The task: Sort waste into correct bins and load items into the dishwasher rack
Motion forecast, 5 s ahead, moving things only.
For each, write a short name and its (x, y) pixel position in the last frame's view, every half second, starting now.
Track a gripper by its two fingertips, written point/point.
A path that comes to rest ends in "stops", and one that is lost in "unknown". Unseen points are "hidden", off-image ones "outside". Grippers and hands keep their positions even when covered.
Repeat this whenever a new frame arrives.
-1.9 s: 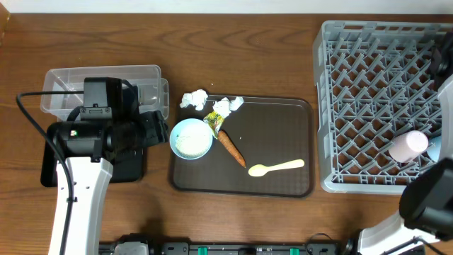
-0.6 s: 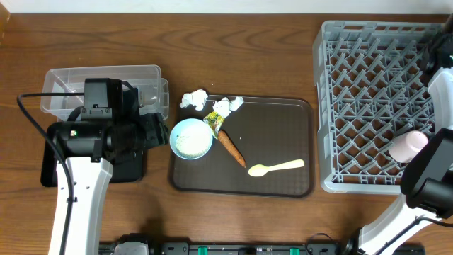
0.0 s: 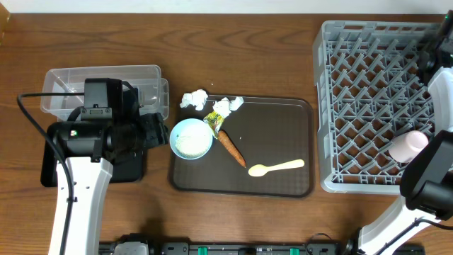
robot's left gripper: (145, 135)/(168, 129) (145, 135)/(168, 129) (145, 135)/(168, 129) (145, 135)/(168, 129) (145, 135)/(168, 129) (145, 136)/(168, 129) (144, 135)/(168, 129) (160, 105)/(183, 102) (180, 89)/(201, 89) (188, 100)/(201, 101) (189, 92)/(195, 92)
robot's right gripper: outside (430, 94)/outside (412, 81)/outside (373, 78)/(415, 83) (299, 81)/(333, 79) (258, 117)/(287, 109) (250, 125)/(280, 117) (257, 129)/(288, 122) (259, 133)/(291, 127) stops

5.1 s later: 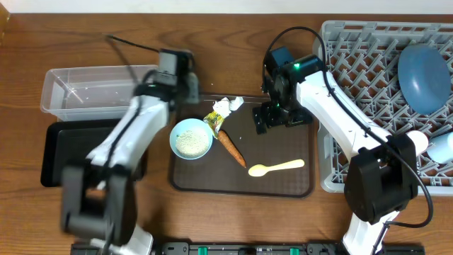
crumpled white tissue: (227, 106) (227, 106) (227, 106) (227, 106) (227, 106) (231, 105) (236, 104) (231, 101) stops
yellow snack wrapper: (214, 123) (214, 123) (214, 123) (214, 123) (214, 123) (218, 121) (223, 120) (219, 102) (161, 51) (145, 75) (147, 89)
robot's left gripper: (179, 80)/(185, 80) (113, 72)/(130, 66) (160, 83)/(178, 80) (197, 116)/(215, 117) (203, 127)/(221, 128) (204, 128)/(217, 129) (211, 126)/(212, 126) (205, 115)/(206, 116) (142, 69)/(143, 68) (122, 69)/(130, 66) (151, 76)/(160, 74)
robot's right gripper: (259, 132)/(291, 127) (259, 132)/(291, 127) (263, 130)/(296, 127) (300, 106)/(337, 109) (302, 107)/(340, 111) stops

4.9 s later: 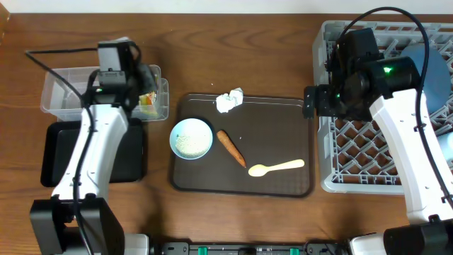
crumpled white tissue: (229, 101) (229, 101) (229, 101) (211, 97) (173, 89) (135, 82) (118, 95) hidden (117, 94) stops
robot's left gripper: (140, 76)/(149, 74) (216, 84)/(231, 85) (218, 100)/(234, 102) (225, 105)/(225, 105) (194, 71)/(195, 71) (118, 73)/(120, 72) (118, 87)/(129, 81) (183, 120)/(196, 119) (205, 134)/(218, 135) (206, 144)/(217, 145) (210, 146)/(211, 146)

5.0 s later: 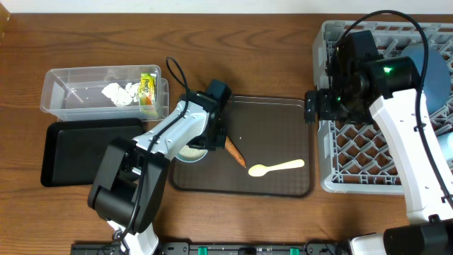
light blue bowl: (189, 142) (176, 138) (144, 129) (110, 131) (109, 128) (111, 128) (107, 129) (105, 129) (104, 128) stops
white rice: (190, 145) (178, 142) (145, 134) (109, 135) (106, 141) (112, 151) stops
robot's left gripper: (210, 146)/(211, 146) (205, 140)/(205, 140) (156, 121)/(156, 121) (119, 116)/(119, 116) (115, 113)/(116, 112) (108, 121)/(108, 121) (101, 118)/(101, 118) (99, 118)/(99, 118) (96, 118)/(96, 118) (98, 109)/(97, 108) (105, 117)/(105, 117)

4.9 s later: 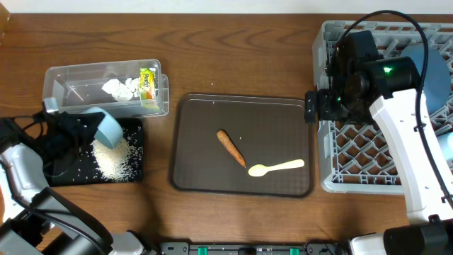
light blue bowl: (102, 127) (106, 114) (163, 115) (227, 123) (270, 131) (283, 133) (287, 122) (284, 122) (280, 122) (277, 121) (277, 124)
robot's left gripper: (104, 116)/(104, 115) (107, 106)/(107, 106) (173, 109)/(173, 109) (239, 123)/(240, 123) (253, 128)/(257, 130) (204, 133)/(218, 134) (159, 144)/(176, 140) stops
robot's right gripper: (306, 115)/(344, 117) (306, 115)/(344, 117) (306, 114)/(344, 116) (306, 114)/(344, 116) (306, 114)/(344, 116) (303, 102)/(341, 105) (287, 117)/(318, 117) (281, 126)/(309, 127) (286, 125)/(305, 126) (286, 131)/(297, 131) (295, 133)/(299, 133)

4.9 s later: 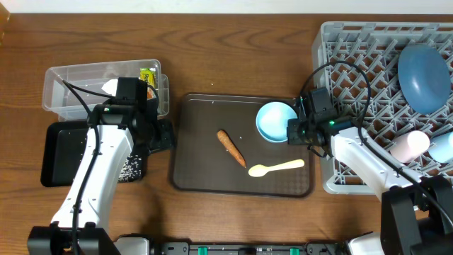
light blue bowl: (277, 122) (278, 130) (278, 136) (301, 99) (340, 62) (402, 70) (394, 80) (385, 84) (368, 91) (361, 94) (361, 94)
robot's right gripper: (293, 133)/(299, 133) (297, 136)/(299, 136) (298, 138)/(298, 138) (300, 121)/(300, 121) (373, 64)/(373, 64) (410, 76)/(410, 76) (405, 83)/(405, 83) (391, 95)/(391, 95) (343, 108)/(365, 106) (305, 99)/(334, 96) (269, 161)/(290, 142)

